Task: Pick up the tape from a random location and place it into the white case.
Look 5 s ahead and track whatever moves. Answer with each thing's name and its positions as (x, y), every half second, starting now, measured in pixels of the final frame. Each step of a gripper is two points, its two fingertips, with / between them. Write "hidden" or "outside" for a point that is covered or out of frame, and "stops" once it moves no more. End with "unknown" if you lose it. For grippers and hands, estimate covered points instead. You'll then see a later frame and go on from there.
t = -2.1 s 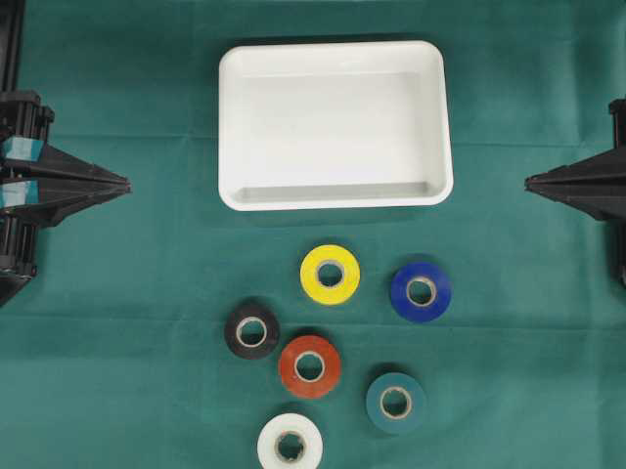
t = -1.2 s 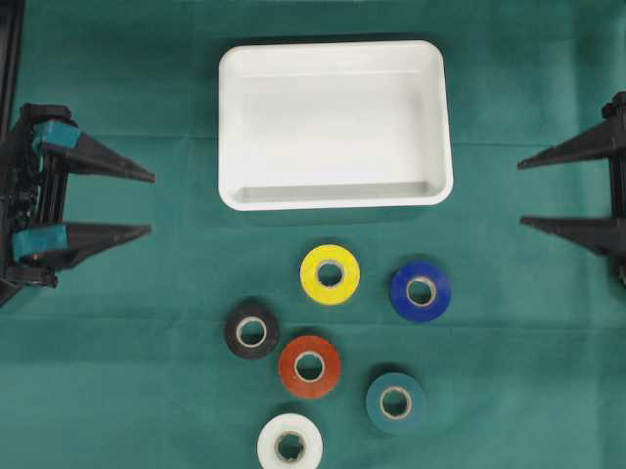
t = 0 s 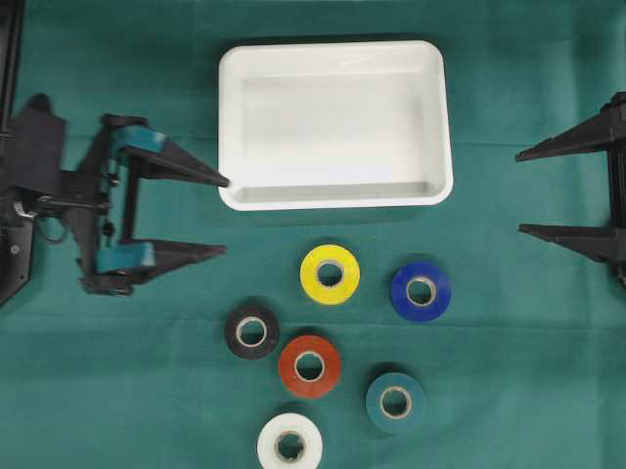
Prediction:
robot's left gripper: (235, 179)/(227, 264) (323, 201)/(315, 288) (335, 209)/(330, 293) (343, 231)/(340, 310) (342, 233)/(340, 311) (342, 233)/(340, 311) (337, 234)/(335, 311) (336, 246)/(335, 318) (333, 259)/(334, 325) (332, 267)/(332, 330) (330, 287)/(330, 307)
robot's right gripper: (529, 237)/(521, 149) (529, 237)/(521, 149) (530, 236)/(521, 148) (529, 236)/(521, 147) (522, 238)/(514, 150) (522, 238)/(514, 150) (522, 238)/(514, 150) (522, 238)/(514, 151) stops

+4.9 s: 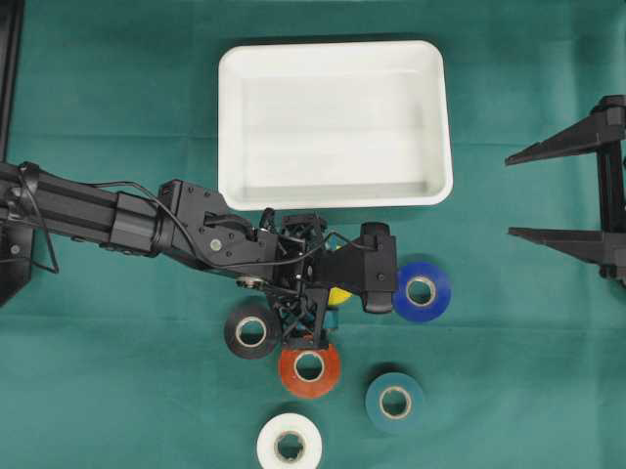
yellow tape roll: (330, 275) (325, 273) (317, 268) (308, 263) (299, 255) (290, 248) (285, 243) (285, 243) (291, 216) (308, 140) (311, 71)
robot's left gripper: (332, 280)/(332, 317) (327, 290)/(327, 304) (324, 288)/(324, 303) (320, 276)/(320, 293) (315, 260)/(315, 279) (314, 256)/(313, 276) (314, 256)/(313, 275) (314, 256)/(313, 276) (315, 247)/(315, 267) (326, 154)/(330, 172) (323, 80)/(328, 96)

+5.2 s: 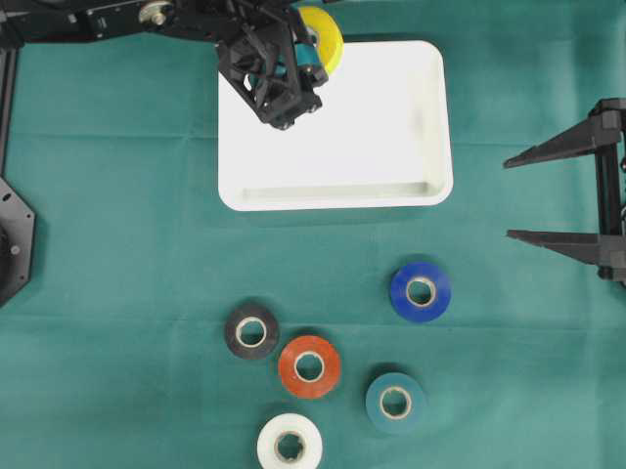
yellow tape roll: (307, 42) (307, 41) (307, 41) (311, 50) (319, 88) (321, 112) (324, 131) stops
robot's left gripper: (319, 57)/(325, 72) (319, 56)/(325, 71) (318, 56)/(325, 71) (323, 63)/(329, 78) (332, 108)/(337, 121) (331, 131)/(336, 143) (332, 133)/(346, 176) (329, 112)/(348, 167) (332, 73)/(353, 135) (325, 80)/(345, 144) (303, 72)/(315, 152)

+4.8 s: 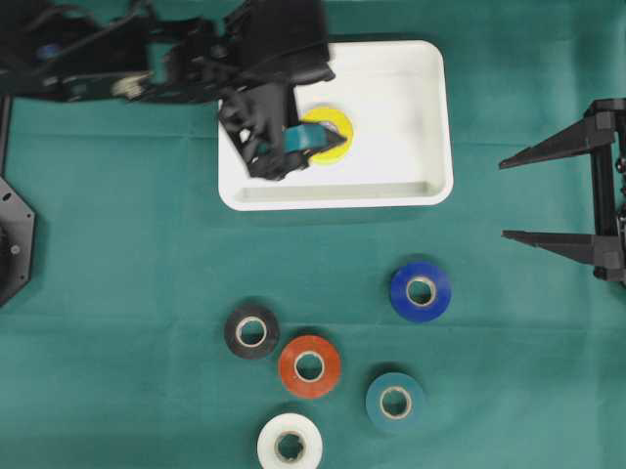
robot's left gripper: (332, 71)/(346, 145) (223, 81)/(232, 166) (152, 129)/(151, 213) (151, 153)/(150, 230) (152, 156)/(150, 234) (153, 168)/(148, 246) stops
robot's right gripper: (510, 242)/(503, 156) (511, 239)/(504, 152) (511, 239)/(504, 152) (509, 241)/(503, 156) (511, 253)/(501, 168) (528, 305)/(505, 221) (527, 305)/(505, 221) (510, 309)/(488, 224) (485, 312)/(464, 228) (463, 311)/(451, 233) (459, 312)/(449, 237)

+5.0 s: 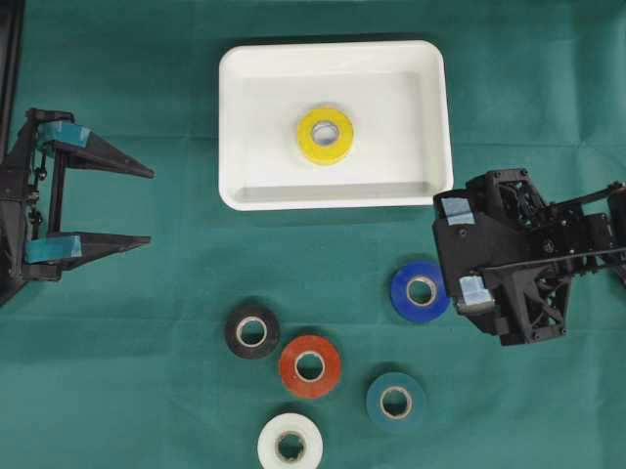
blue tape roll: (421, 291) (421, 291) (421, 291) (421, 291) (421, 291) (421, 291) (421, 290) (425, 286) (428, 279) (435, 273) (440, 268)
robot's right gripper: (459, 312)/(449, 236) (458, 313)/(448, 237) (457, 316)/(447, 241) (444, 327)/(436, 255) (427, 340)/(424, 275) (415, 345)/(413, 282) (415, 329)/(414, 298) (419, 323)/(419, 299) (423, 318)/(423, 292) (437, 311)/(437, 282) (444, 309)/(444, 280)

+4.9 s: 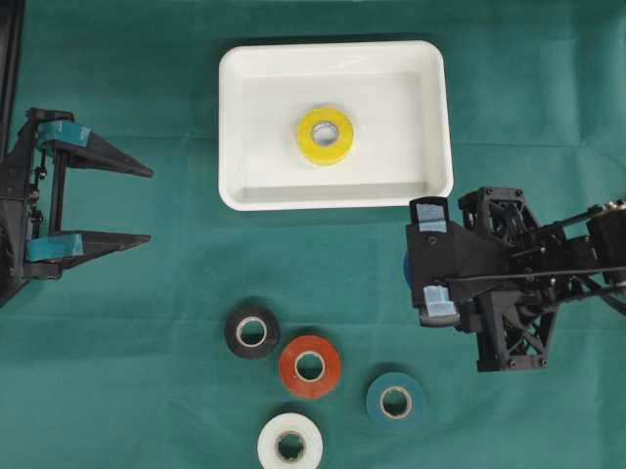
blue tape roll: (440, 268) (440, 268) (440, 268) (443, 241) (460, 160) (465, 91) (420, 86) (408, 84) (408, 84) (408, 84) (395, 110)
robot's right gripper: (444, 309)/(443, 280) (443, 309)/(443, 279) (443, 308)/(443, 278) (438, 281)/(439, 251) (438, 177)/(447, 151) (452, 122)/(464, 98) (397, 114)/(409, 90) (388, 112)/(400, 88) (388, 112)/(400, 88) (388, 112)/(399, 88) (376, 134)/(387, 112)

